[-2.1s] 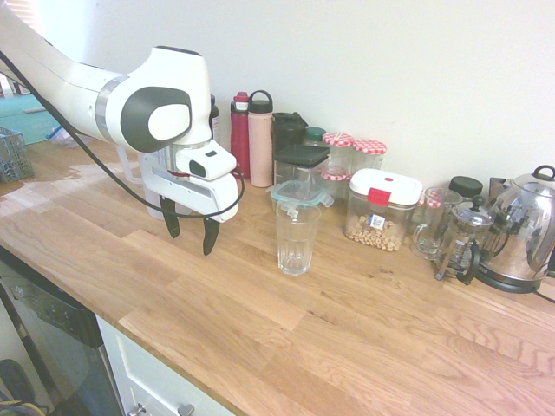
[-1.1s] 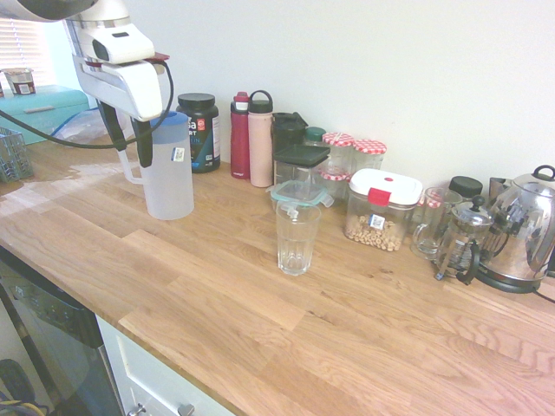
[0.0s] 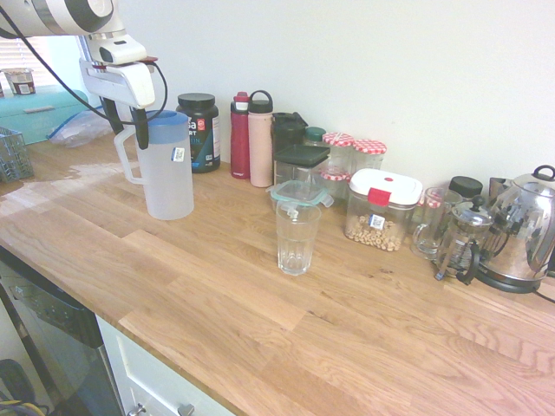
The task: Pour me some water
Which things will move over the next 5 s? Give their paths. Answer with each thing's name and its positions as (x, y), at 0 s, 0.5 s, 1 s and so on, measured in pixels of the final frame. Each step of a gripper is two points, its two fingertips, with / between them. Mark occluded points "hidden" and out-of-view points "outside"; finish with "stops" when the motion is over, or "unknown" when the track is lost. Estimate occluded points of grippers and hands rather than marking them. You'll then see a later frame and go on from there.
translucent pitcher with blue lid: (162, 164) (166, 162) (166, 162) (165, 162) (162, 156) (183, 144) (232, 129) (300, 129) (351, 153) (380, 192) (358, 238)
gripper: (142, 142)/(121, 133) (154, 151)/(134, 141) (152, 163)/(138, 156) (141, 158)/(136, 156) (145, 156)/(141, 154) (145, 132)/(139, 131) (215, 127)/(206, 127) (304, 120)/(295, 120) (387, 128)/(377, 129) (404, 179)/(395, 181) (377, 216)/(369, 218)

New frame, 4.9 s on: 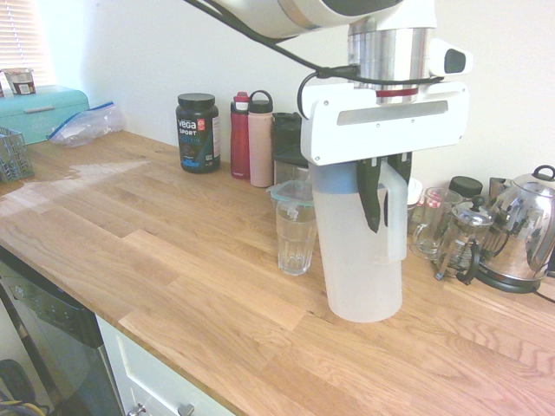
translucent pitcher with blue lid: (360, 237) (349, 244) (347, 255) (346, 249) (351, 256) (357, 260) (357, 260) (338, 245) (286, 187) (233, 130) (195, 107)
gripper: (383, 216)/(375, 217) (361, 217)/(353, 219) (359, 226)/(351, 229) (359, 214)/(352, 218) (368, 222)/(361, 226) (366, 221)/(359, 226) (370, 227)/(364, 232) (362, 207)/(355, 211) (361, 143)/(353, 146) (264, 57)/(255, 58) (180, 77)/(174, 77)

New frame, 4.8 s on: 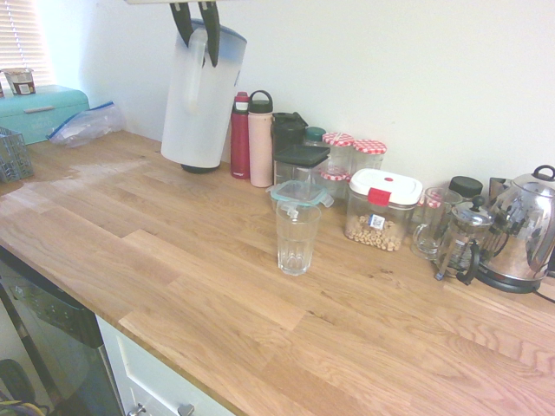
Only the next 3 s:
translucent pitcher with blue lid: (202, 95) (184, 123) (177, 149) (177, 162) stops
gripper: (205, 66)/(198, 66) (165, 101)/(159, 101) (167, 141)/(162, 142) (166, 154)/(162, 154) (169, 149)/(164, 149) (172, 147)/(157, 147) (152, 144)/(124, 139)

